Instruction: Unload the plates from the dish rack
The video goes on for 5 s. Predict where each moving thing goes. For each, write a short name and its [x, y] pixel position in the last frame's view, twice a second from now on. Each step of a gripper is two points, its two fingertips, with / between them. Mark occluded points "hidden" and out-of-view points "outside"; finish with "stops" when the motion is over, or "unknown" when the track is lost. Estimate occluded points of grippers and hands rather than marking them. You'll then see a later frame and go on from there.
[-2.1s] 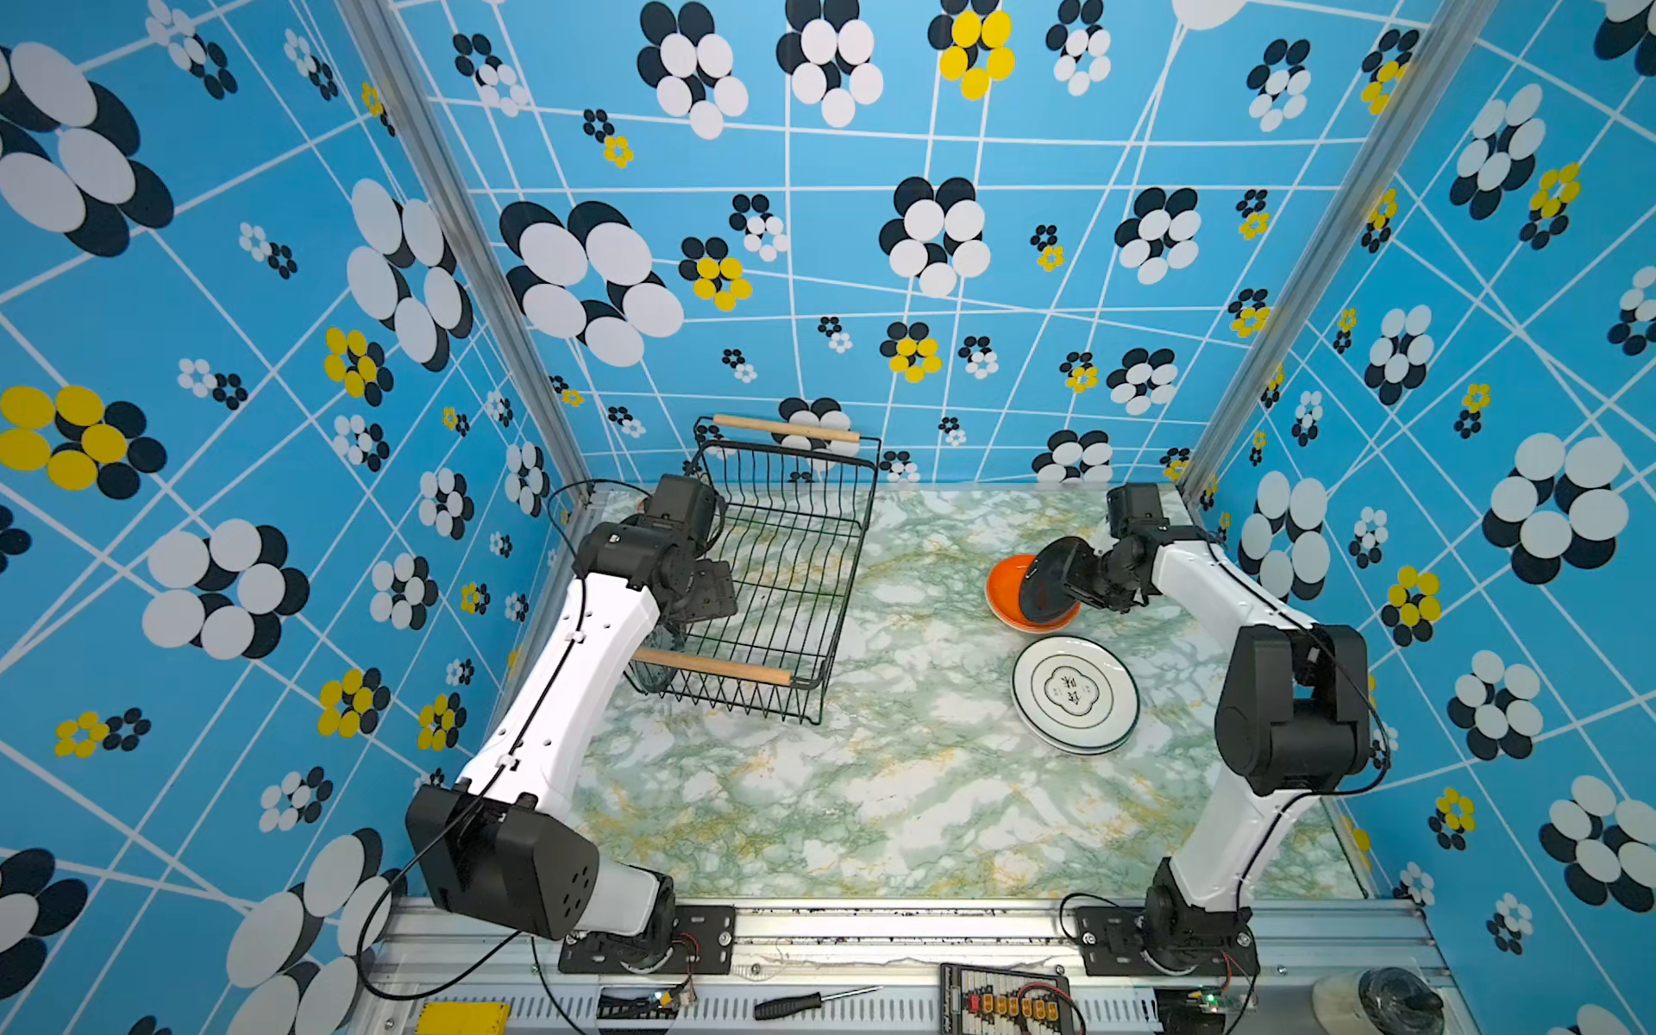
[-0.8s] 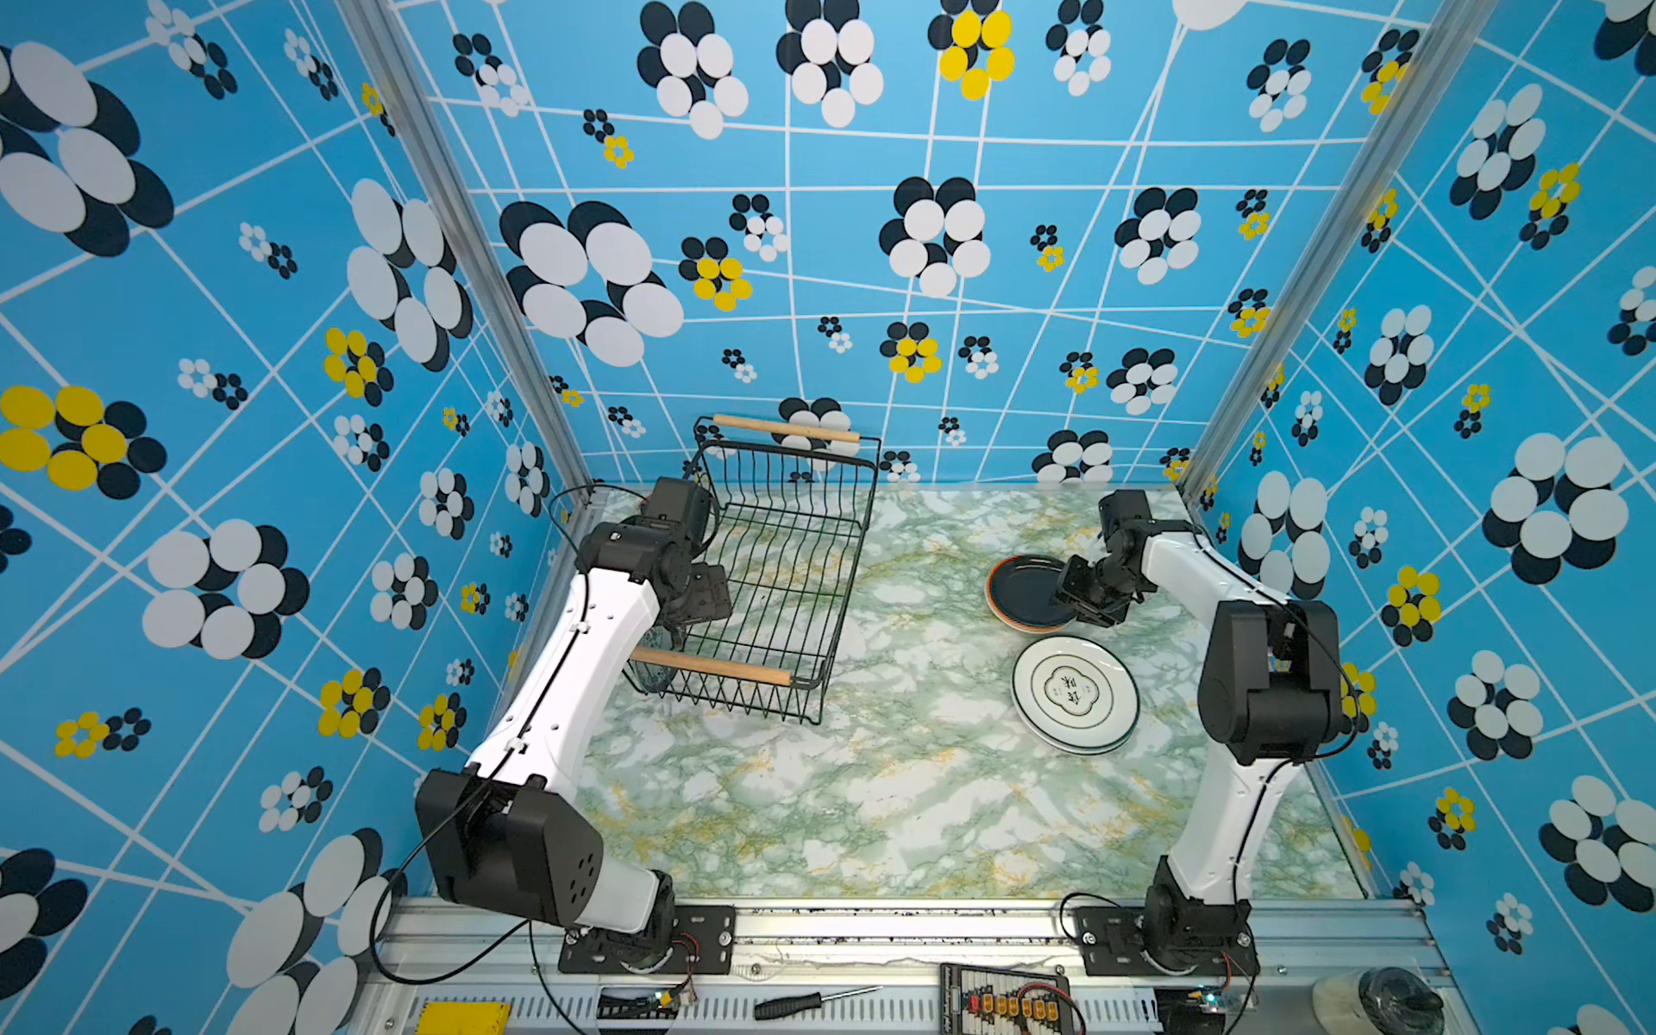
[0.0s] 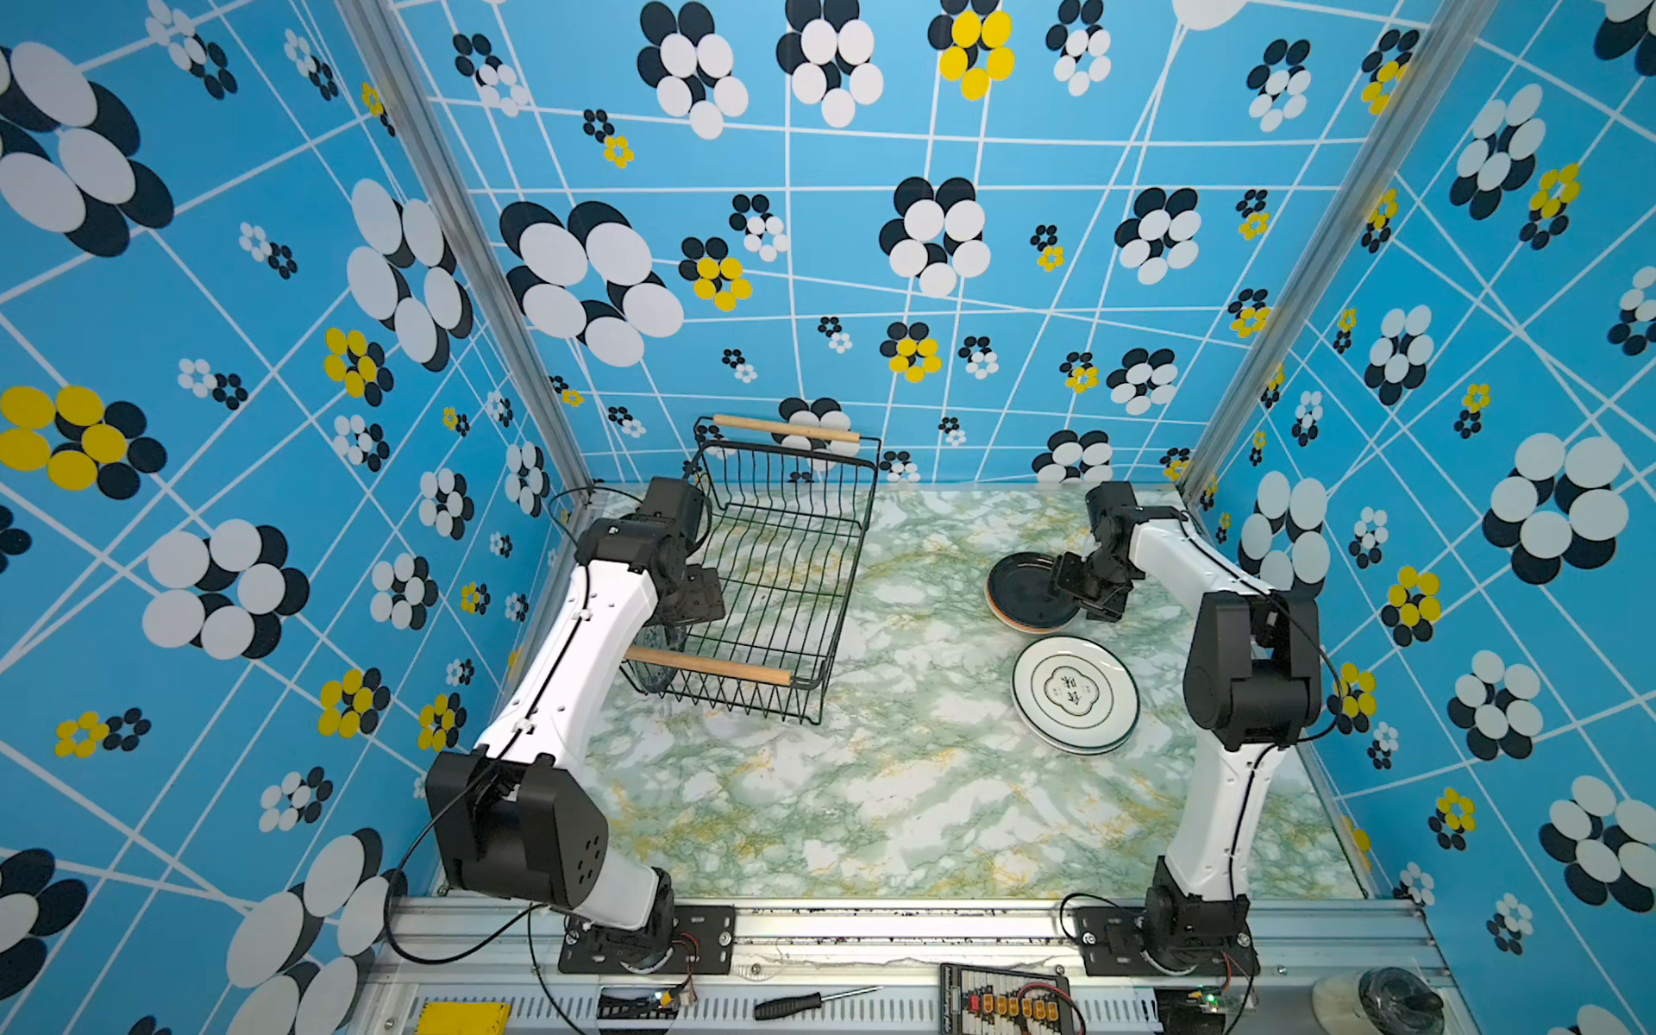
blue patterned plate: [657, 649] [657, 649] [657, 649] [657, 649] [657, 649] [657, 649] [657, 647] [657, 645] [663, 613] [723, 541] [831, 496]
robot's left gripper: [630, 615]/[701, 602] [626, 615]/[694, 603] [630, 622]/[694, 615] [633, 625]/[682, 620] [639, 628]/[673, 625] [643, 633]/[658, 632] [649, 639]/[656, 639] [647, 638]/[654, 638] [655, 601]/[661, 601] [698, 534]/[705, 533] [818, 504]/[824, 501]
robot's right gripper: [1047, 599]/[1087, 615] [1043, 595]/[1100, 616] [1054, 586]/[1112, 610] [1065, 589]/[1124, 614] [1072, 596]/[1132, 622] [1081, 598]/[1141, 624] [1085, 602]/[1145, 629] [1081, 603]/[1141, 630] [1081, 603]/[1141, 630] [1086, 586]/[1146, 614] [1056, 564]/[1092, 596]

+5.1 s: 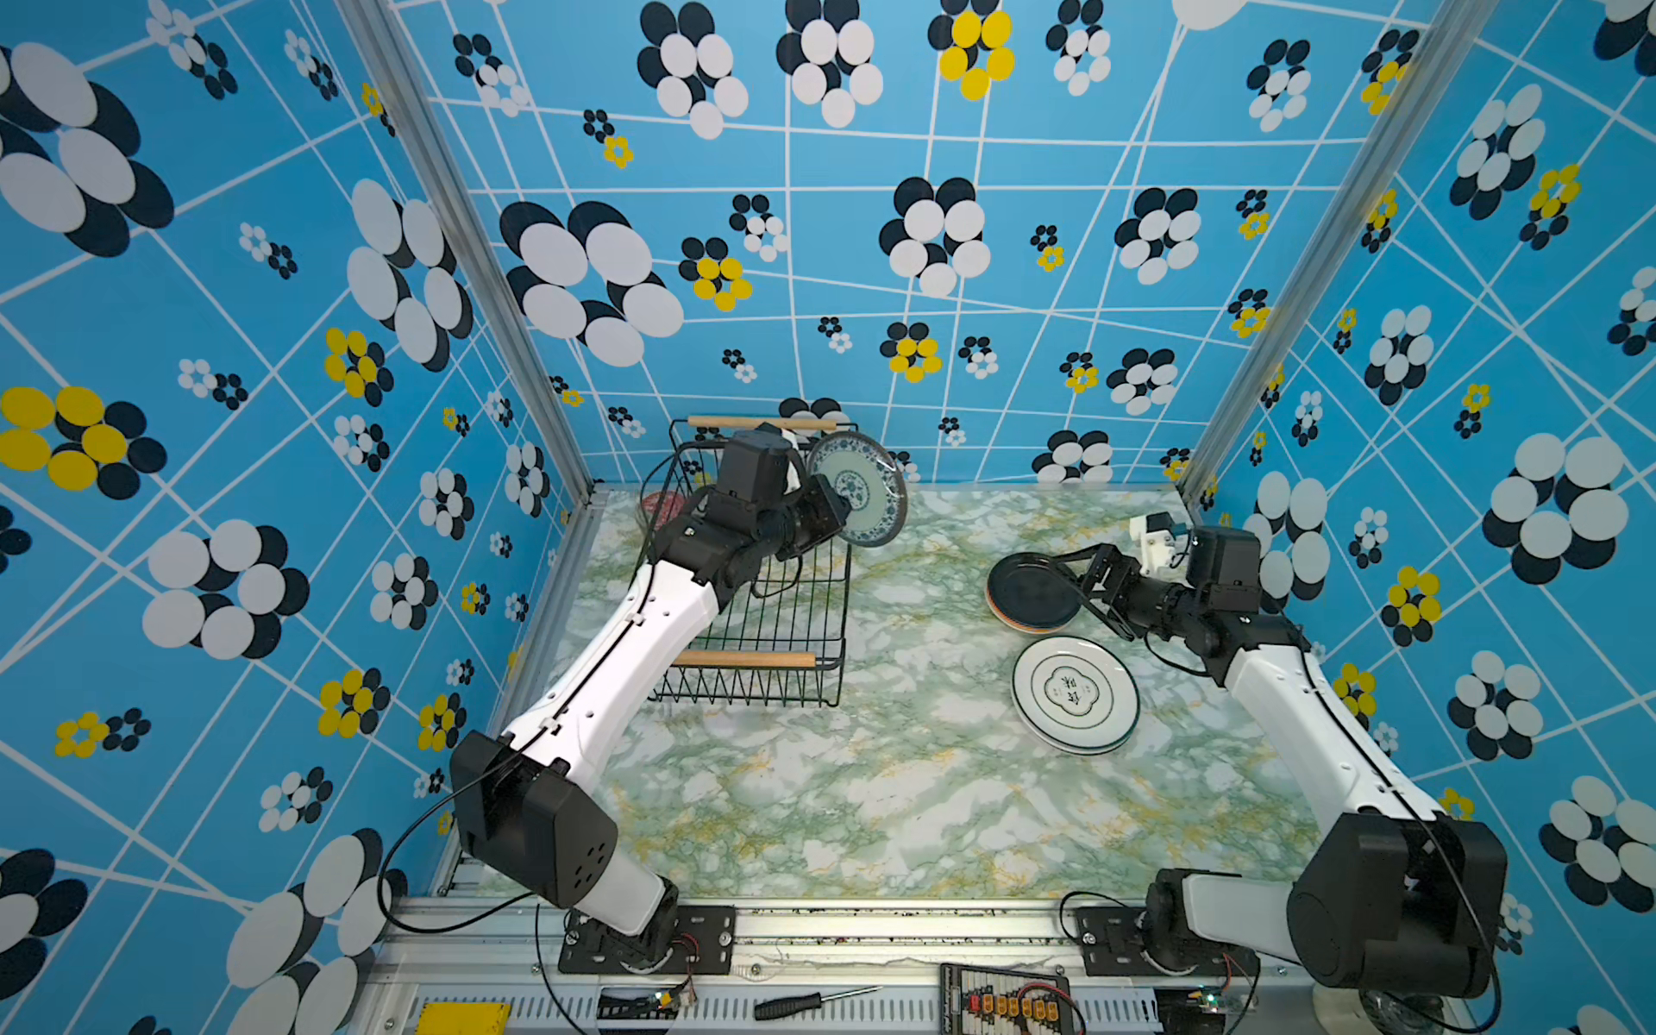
blue patterned plate: [854, 489] [913, 508] [954, 523] [974, 528] [985, 522] [988, 521] [1001, 515] [1039, 507] [1091, 521] [1163, 553] [1179, 567]
robot's left gripper: [842, 504]/[848, 501] [908, 517]/[912, 513] [946, 542]/[949, 538] [964, 543]/[967, 539] [976, 540]/[980, 536] [977, 543]/[991, 530] [956, 544]/[983, 531] [895, 522]/[936, 511] [802, 508]/[853, 496] [737, 519]/[800, 502] [714, 539]/[781, 521]
robot's right gripper: [1050, 562]/[1079, 596] [1042, 545]/[1048, 579] [1008, 527]/[1011, 554] [996, 524]/[997, 540] [997, 522]/[997, 529] [997, 521]/[997, 526] [1009, 511]/[1010, 515] [1054, 500]/[1058, 503] [1111, 510]/[1117, 513] [1190, 542]/[1197, 546] [1204, 568]/[1211, 573]

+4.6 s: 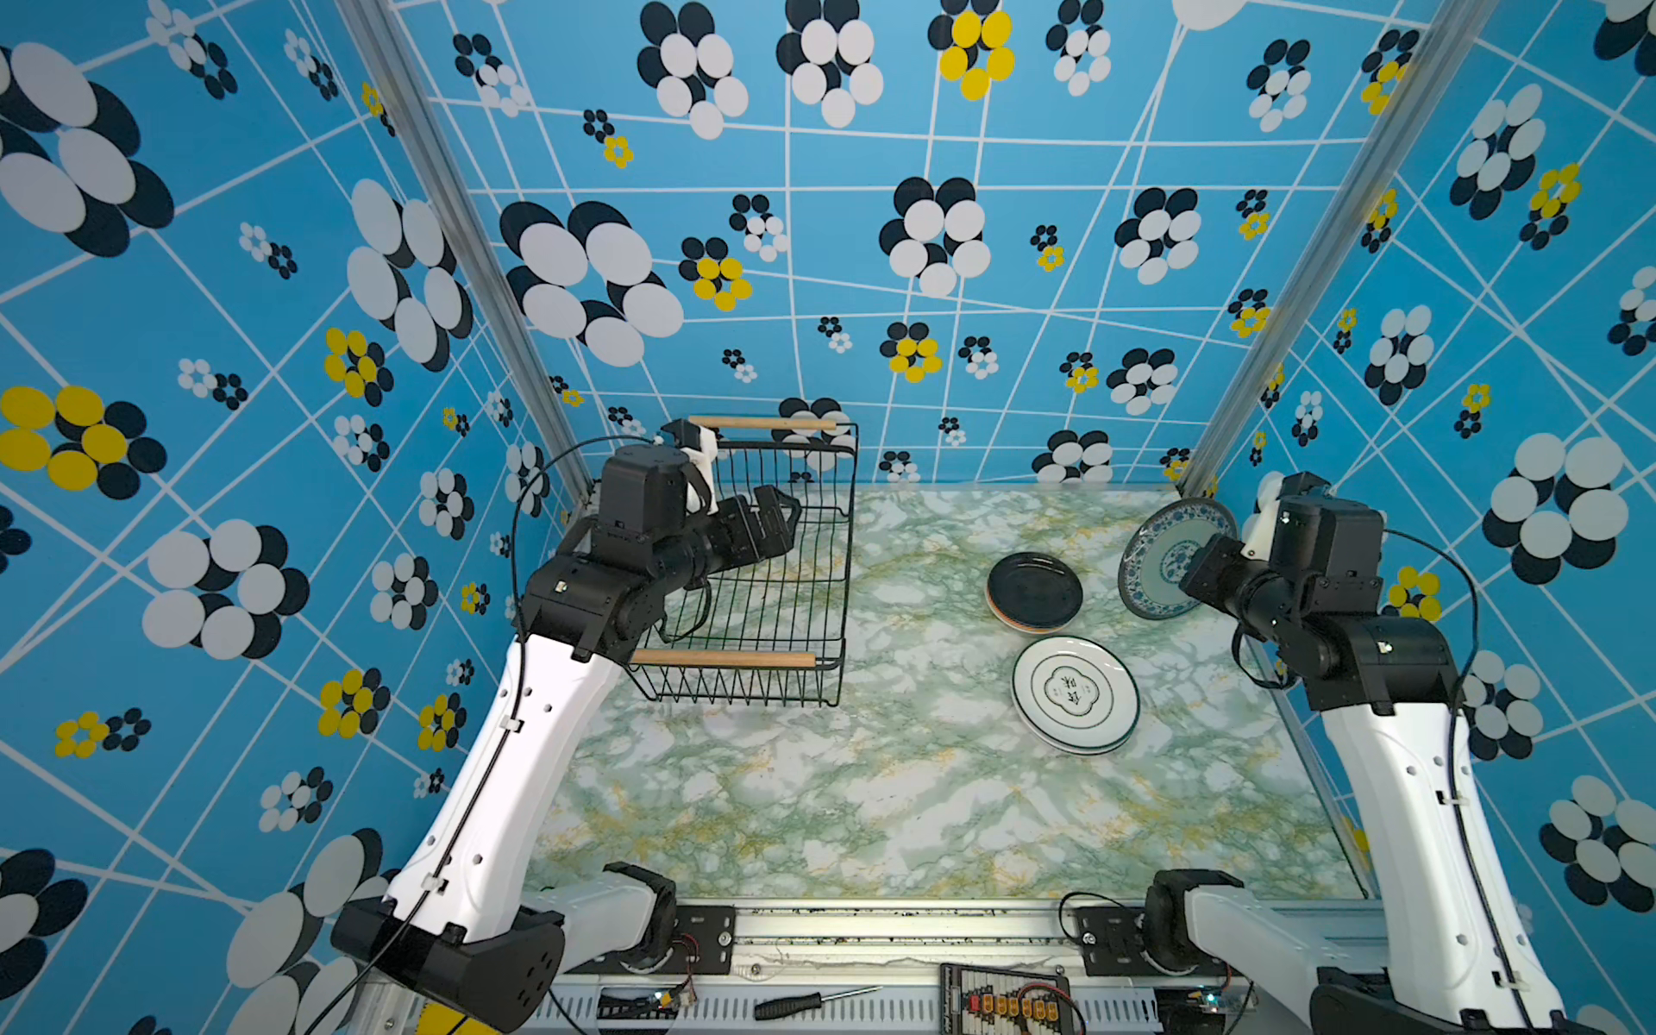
blue patterned plate: [1177, 559] [1180, 569] [1106, 579] [1064, 583] [1048, 590] stops
black wire dish rack: [748, 567] [748, 567] [748, 567] [748, 567] [748, 567] [748, 567] [748, 567] [755, 569] [792, 577] stops
robot's left gripper: [732, 523]/[797, 506] [711, 540]/[779, 523] [704, 554]/[772, 537] [613, 575]/[680, 541] [521, 665]/[577, 613] [517, 666]/[572, 615] [534, 664]/[584, 619] [566, 661]/[616, 623] [618, 652]/[671, 622] [584, 620]/[643, 591] [619, 624]/[680, 609]
robot's right gripper: [1197, 555]/[1205, 559] [1198, 571]/[1204, 576] [1114, 587]/[1118, 592] [1079, 574]/[1082, 579] [1065, 590]/[1073, 599] [1052, 588]/[1077, 609] [1038, 594]/[1091, 616] [1049, 596]/[1107, 619] [1080, 574]/[1137, 603] [1104, 590]/[1163, 618] [1103, 595]/[1165, 614]

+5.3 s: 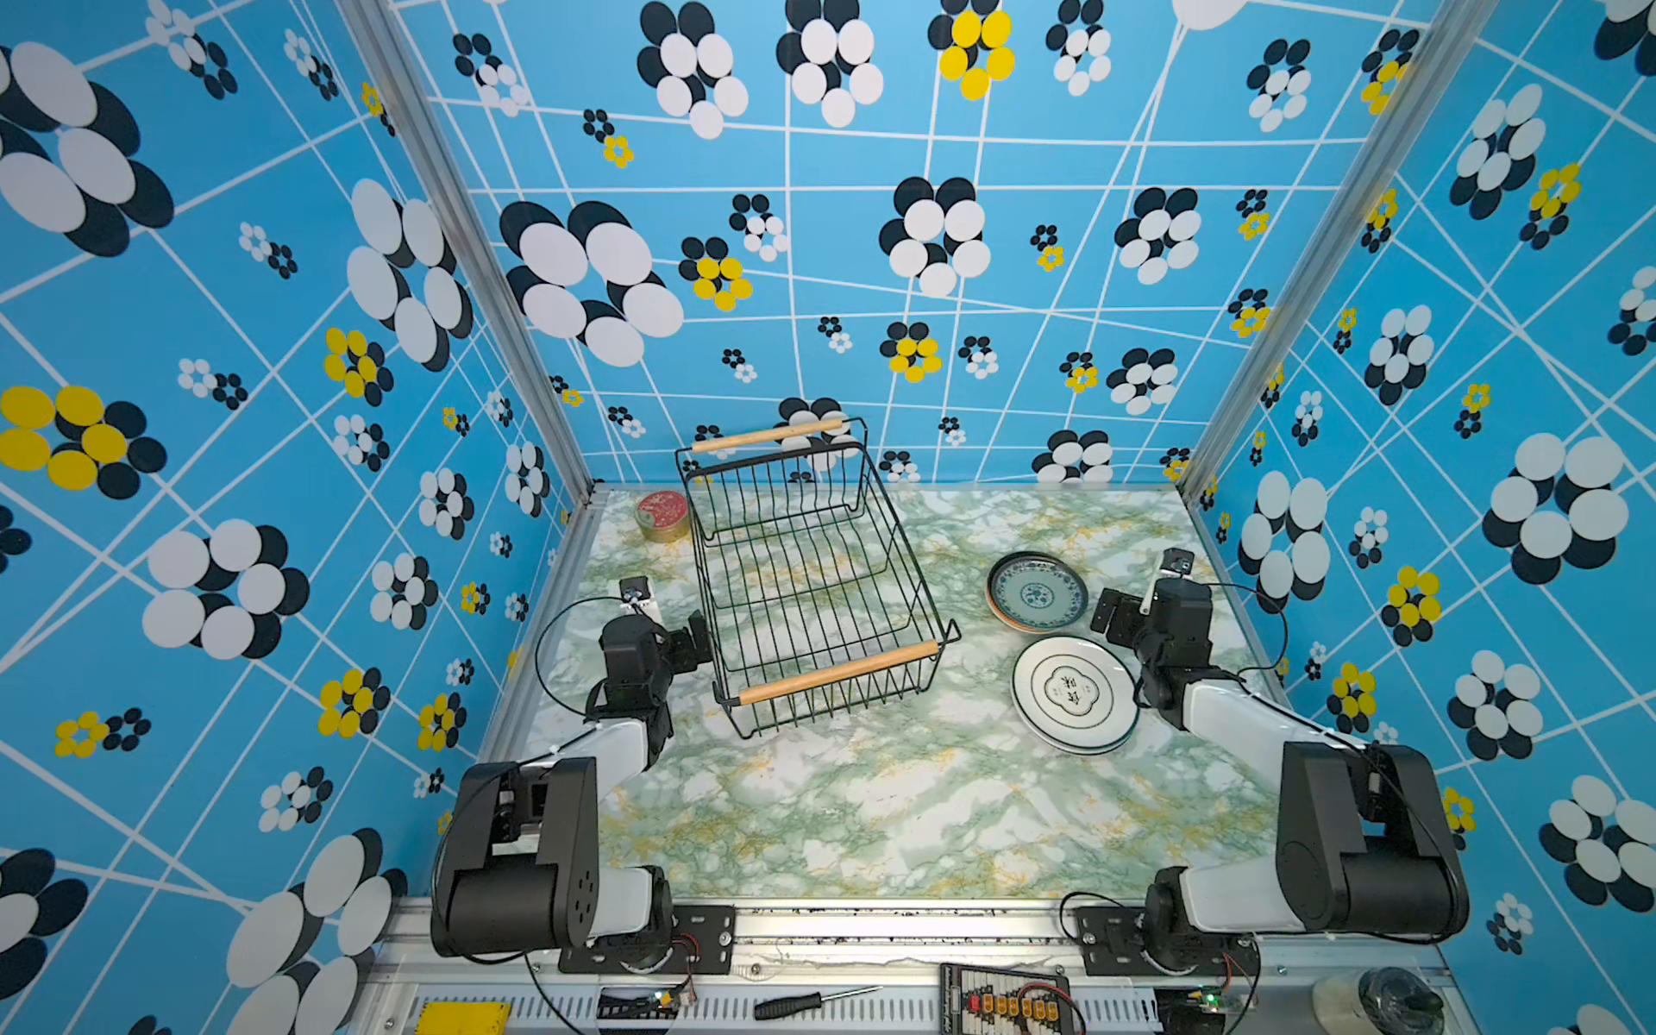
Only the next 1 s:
robot's right gripper: [1107, 594]/[1172, 611] [1101, 611]/[1165, 625] [1087, 627]/[1149, 637]

